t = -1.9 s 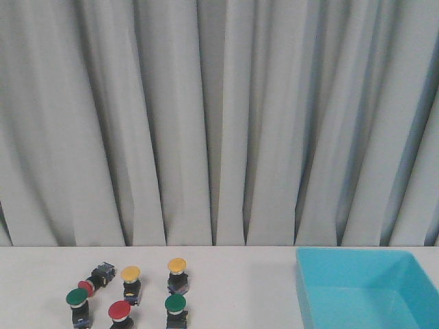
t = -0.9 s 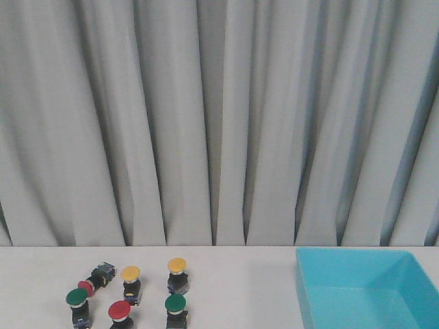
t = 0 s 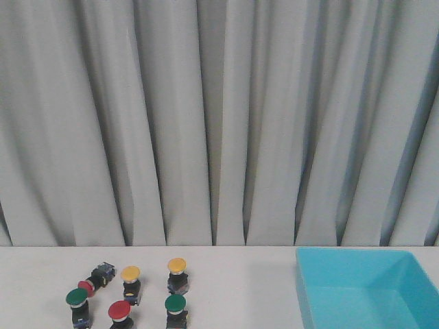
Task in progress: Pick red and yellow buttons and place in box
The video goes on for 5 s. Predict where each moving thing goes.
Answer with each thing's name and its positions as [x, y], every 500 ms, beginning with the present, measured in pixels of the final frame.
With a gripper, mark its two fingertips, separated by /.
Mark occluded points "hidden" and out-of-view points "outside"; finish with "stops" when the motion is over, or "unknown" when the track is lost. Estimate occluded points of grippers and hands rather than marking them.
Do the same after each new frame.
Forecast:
red push button: [121, 317] [121, 317] [121, 317] [121, 317] [121, 317] [121, 317] [121, 317] [120, 314] [118, 297] [124, 249] [148, 212]
robot's left gripper: outside outside [32, 198]/[61, 204] [100, 266]/[122, 273] [107, 291]/[129, 298] [115, 302]/[135, 310] [115, 307]/[136, 314] [118, 309]/[133, 314] [114, 307]/[129, 312] [105, 220]/[123, 224] [133, 186]/[148, 186]
robot's right gripper: outside outside outside [404, 266]/outside [406, 273]/outside [406, 273]/outside [406, 274]/outside [406, 275]/outside [403, 264]/outside [335, 229]/[367, 203] [251, 238]/[272, 202]

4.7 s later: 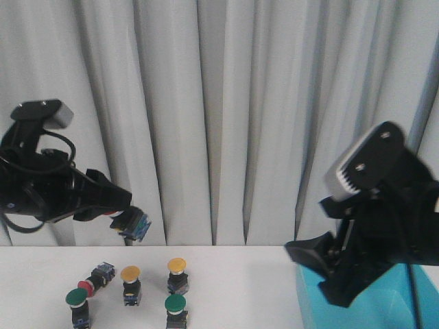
red push button: [128, 221] [162, 206] [162, 206] [165, 203] [165, 202] [162, 195] [161, 187] [309, 136] [364, 217] [349, 285] [340, 321]
robot's left gripper: [109, 198]/[127, 201] [138, 182]/[153, 181] [139, 181]/[154, 180] [140, 181]/[155, 179] [140, 181]/[155, 179] [140, 181]/[154, 180] [128, 159]/[153, 155] [116, 161]/[143, 161] [116, 166]/[139, 168] stops
robot's right gripper: [292, 247]/[316, 216] [237, 232]/[256, 195] [183, 234]/[203, 192] [162, 231]/[183, 194] [164, 221]/[177, 199] [163, 221]/[176, 199] [161, 207]/[175, 187] [309, 101]/[328, 94] [361, 239]/[377, 240] [329, 307]/[344, 309] outside

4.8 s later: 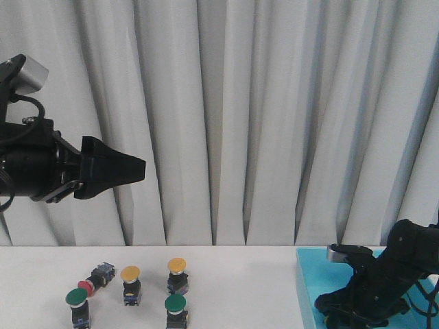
robot's left gripper: [116, 168]/[139, 170] [116, 168]/[139, 170] [116, 168]/[139, 170] [116, 168]/[139, 170] [105, 226]/[111, 229] [82, 290]/[82, 290] [57, 261]/[58, 261] [90, 195]/[117, 202] [110, 219]/[139, 223] [121, 258]/[147, 261] [125, 265]/[150, 269]
robot's right gripper: outside outside outside [354, 290]/[380, 288] [338, 205]/[339, 205] [406, 234]/[407, 234] outside outside [438, 324]/[438, 323] outside outside

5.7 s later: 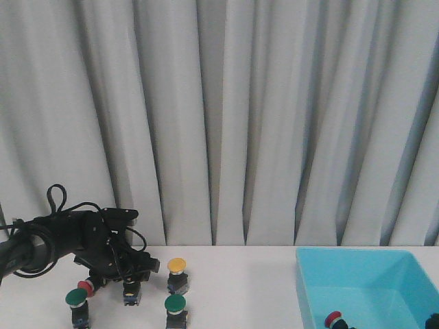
yellow push button: [131, 286] [130, 281] [126, 247] [116, 181] [128, 145] [148, 143] [154, 143] [153, 143] [153, 144] [153, 141] [158, 123]
robot's left gripper: [125, 274]/[146, 276] [128, 275]/[143, 276] [125, 246]/[140, 247] [101, 162]/[120, 162] [107, 107]/[125, 104] [126, 111]/[141, 108] [128, 115]/[143, 112] [129, 118]/[143, 115] [129, 118]/[143, 115] [129, 112]/[143, 109] [116, 87]/[140, 84]
robot's right gripper: outside outside [438, 323]/[438, 323] [416, 225]/[416, 225] [310, 146]/[326, 127] [209, 167]/[237, 125] [164, 177]/[194, 131] [143, 172]/[173, 130] [147, 166]/[163, 143] [148, 162]/[164, 140] [154, 146]/[172, 126]

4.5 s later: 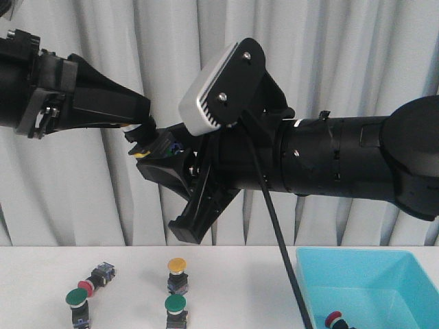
yellow push button: [153, 142] [157, 123] [200, 120] [279, 203] [359, 286] [370, 321] [370, 323] stops
robot's left gripper: [129, 113]/[143, 110] [116, 88]/[140, 85] [112, 80]/[137, 77] [80, 120]/[104, 129] [92, 159]/[98, 162] [92, 168]/[94, 169] [92, 168]/[94, 169] [92, 168]/[94, 169] [93, 168]/[93, 168] [95, 151]/[95, 151] [85, 148]/[85, 148]
robot's right gripper: [147, 163]/[164, 141] [153, 147]/[171, 127] [222, 127]/[240, 114] [352, 233]/[370, 229] [370, 315]/[389, 312] outside outside [368, 320]/[399, 316] [398, 226]/[410, 225] [425, 164]/[425, 164] outside

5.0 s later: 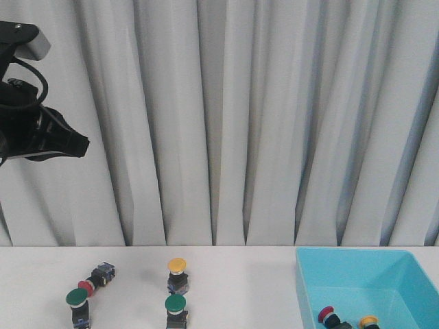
robot's left gripper: [84, 148]/[84, 148] [44, 137]/[44, 137] [4, 230]/[4, 230] outside outside outside outside outside stops

